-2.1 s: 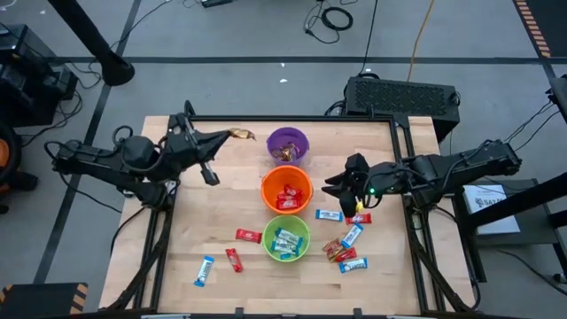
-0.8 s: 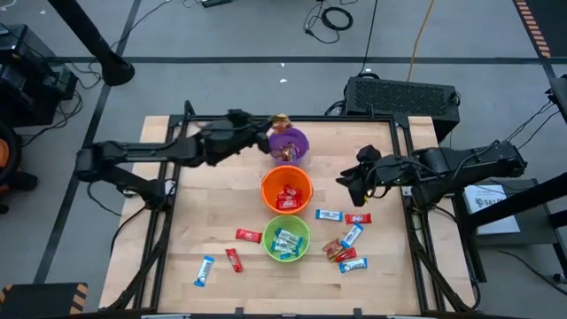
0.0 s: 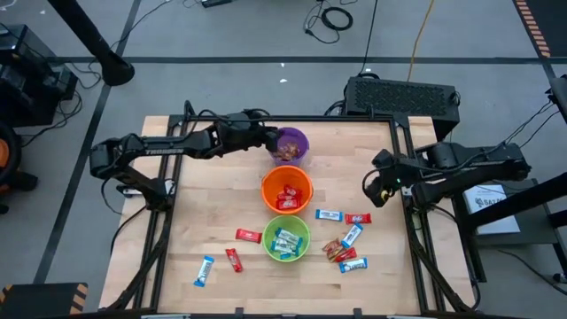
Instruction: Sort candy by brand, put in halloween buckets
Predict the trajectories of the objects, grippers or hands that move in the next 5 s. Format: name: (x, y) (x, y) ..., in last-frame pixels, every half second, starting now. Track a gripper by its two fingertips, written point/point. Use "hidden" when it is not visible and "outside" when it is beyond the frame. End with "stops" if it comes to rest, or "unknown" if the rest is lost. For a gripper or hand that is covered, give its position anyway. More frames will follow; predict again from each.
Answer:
red candy bar: (358, 219) (358, 219) (356, 219) (354, 219) (353, 219) (339, 211) (334, 201) (334, 189) (334, 177) (318, 182) (302, 189)
blue and white candy bar: (329, 215) (329, 215) (329, 215) (329, 215) (329, 214) (317, 214) (313, 214) stops
robot's left gripper: (277, 129)/(284, 132) (274, 143)/(277, 145) (264, 170)/(267, 174) (263, 172)/(267, 177) (263, 171)/(267, 175) (263, 171)/(267, 175) (263, 170)/(267, 174) (267, 165)/(270, 170) stops
robot's right gripper: (369, 187)/(374, 182) (368, 207)/(374, 205) (366, 217)/(373, 215) (362, 217)/(367, 216) (361, 217)/(361, 217) (343, 211)/(343, 211) (338, 191)/(338, 191) (340, 175)/(340, 175) (340, 175)/(340, 175) (327, 178)/(327, 178) (301, 188)/(301, 188)

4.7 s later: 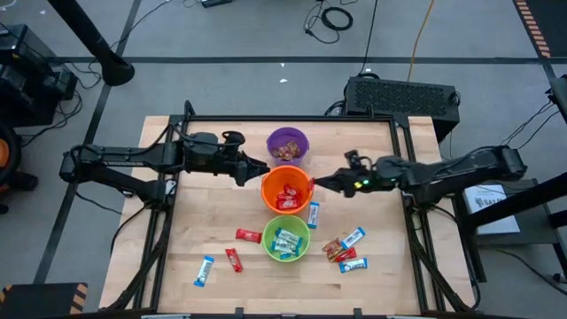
red candy bar: (311, 184) (297, 192) stops
blue and white candy bar: (353, 237) (353, 237) (353, 237) (353, 237) (353, 237) (353, 238) (350, 239) (344, 235) (336, 218) (345, 189) (357, 173)
brown candy packet: (333, 249) (333, 249) (333, 249) (333, 249) (333, 249) (333, 249) (331, 252) (324, 258) (320, 262) stops
robot's left gripper: (266, 165)/(269, 169) (267, 165)/(270, 169) (266, 181)/(269, 185) (254, 206)/(257, 213) (251, 207)/(254, 214) (251, 207)/(254, 214) (251, 207)/(254, 214) (251, 207)/(254, 214) (251, 204)/(255, 211) (253, 199)/(257, 206) (256, 197)/(260, 204)
robot's right gripper: (314, 181)/(314, 181) (300, 189)/(300, 189) (315, 201)/(317, 198) (367, 221)/(374, 217) (362, 230)/(370, 228) (356, 231)/(363, 229) (355, 231)/(358, 231) (349, 233)/(349, 233) (332, 218)/(332, 218) (351, 178)/(351, 178) (362, 175)/(362, 175)

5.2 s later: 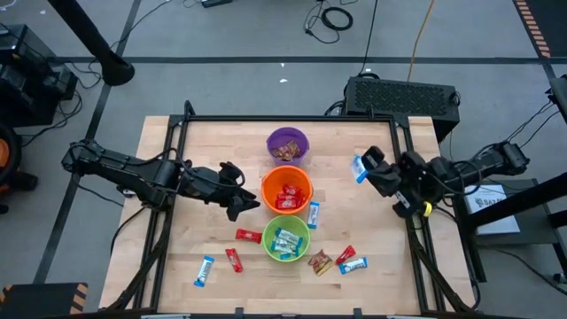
blue and white candy bar: (359, 168) (348, 184) (338, 200) (323, 219) (302, 237) (296, 241) (294, 241) stops
robot's left gripper: (256, 197)/(260, 204) (256, 198)/(260, 204) (245, 209)/(250, 216) (219, 228)/(225, 235) (220, 234)/(227, 242) (222, 251)/(230, 256) (225, 266)/(236, 265) (228, 259)/(239, 259) (226, 253)/(235, 254) (228, 258)/(233, 259) (233, 258)/(233, 258)
robot's right gripper: (366, 174)/(366, 174) (365, 169)/(365, 169) (353, 176)/(353, 176) (327, 216)/(327, 216) (305, 235)/(305, 235) (302, 237)/(303, 236) (301, 236)/(303, 234) (301, 236)/(303, 234) (300, 234)/(302, 232) (299, 230)/(301, 228) (298, 225)/(299, 223)

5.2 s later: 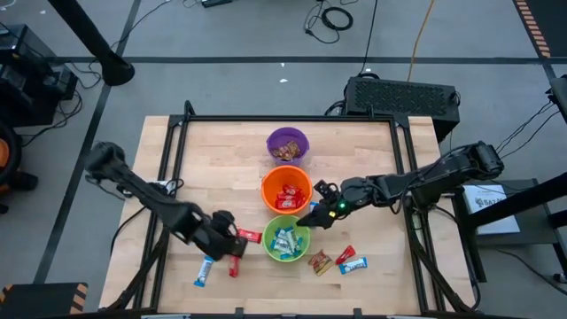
red candy bar: (234, 264) (234, 264) (234, 264) (234, 262) (236, 260) (240, 257) (237, 221) (204, 204) (222, 154) (215, 133) (230, 135)
robot's left gripper: (238, 250)/(238, 250) (226, 251)/(229, 251) (226, 264)/(239, 266) (227, 263)/(239, 266) (230, 261)/(234, 263) (236, 262)/(239, 263) (241, 224)/(240, 227) (210, 208)/(203, 213) (228, 158)/(225, 160) (222, 134)/(219, 132) (235, 136)/(235, 136)
robot's right gripper: (297, 223)/(299, 222) (296, 218)/(298, 217) (297, 219)/(298, 217) (298, 221)/(299, 219) (298, 221)/(299, 219) (298, 221)/(299, 219) (297, 220)/(298, 219) (296, 219)/(297, 217) (295, 212)/(296, 211) (295, 212)/(296, 211) (297, 194)/(295, 194)

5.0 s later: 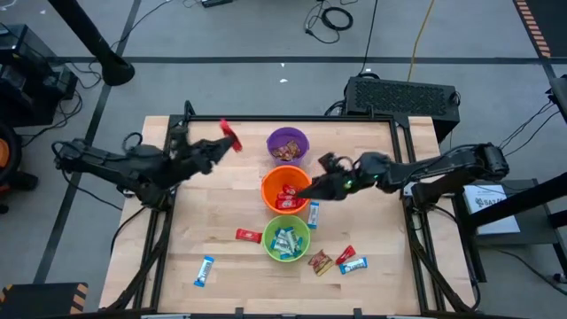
red candy bar: (230, 135) (280, 182) (280, 191) stops
blue and white candy bar: (353, 265) (353, 265) (353, 265) (353, 265) (353, 265) (353, 265) (353, 266) (354, 269) (356, 272) (355, 264) (349, 253)
robot's left gripper: (235, 136)/(235, 136) (280, 180)/(282, 182) (279, 179)/(285, 184) (269, 168)/(273, 173) (251, 181)/(257, 187) (250, 187)/(256, 194) (250, 188)/(256, 194) (250, 188)/(255, 194) (250, 187)/(256, 193) (250, 186)/(256, 192) (250, 182)/(256, 188)
robot's right gripper: (297, 194)/(295, 194) (316, 176)/(315, 176) (322, 183)/(323, 182) (346, 214)/(350, 212) (373, 248)/(372, 240) (370, 261)/(368, 251) (366, 266)/(363, 256) (365, 263)/(363, 258) (366, 263)/(366, 262) (368, 267)/(368, 267) (363, 262)/(363, 262)

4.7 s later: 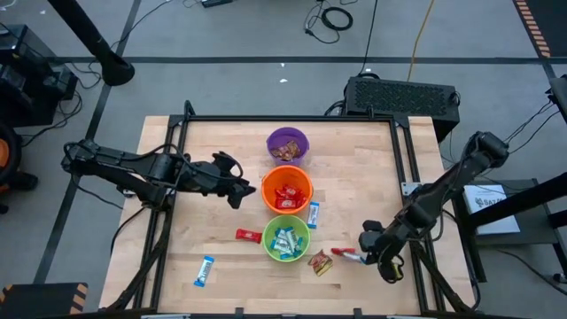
blue and white candy bar: (354, 257) (346, 250) (338, 206) (348, 177) (343, 171) (334, 188) (318, 213) (302, 238) (295, 240) stops
robot's left gripper: (250, 183)/(256, 189) (252, 181)/(258, 187) (259, 173)/(264, 179) (259, 171)/(264, 177) (259, 171)/(264, 177) (258, 171)/(264, 178) (255, 173)/(261, 180) (255, 173)/(261, 179) (256, 177)/(261, 182) (246, 191)/(253, 199) (248, 205)/(255, 213)
robot's right gripper: (367, 264)/(367, 264) (358, 259)/(358, 259) (349, 219)/(349, 219) (357, 193)/(357, 193) (346, 181)/(346, 181) (336, 208)/(336, 208) (312, 238)/(312, 238) (306, 240)/(306, 239) (327, 246)/(328, 240) (353, 249)/(355, 239) (346, 254)/(347, 247)

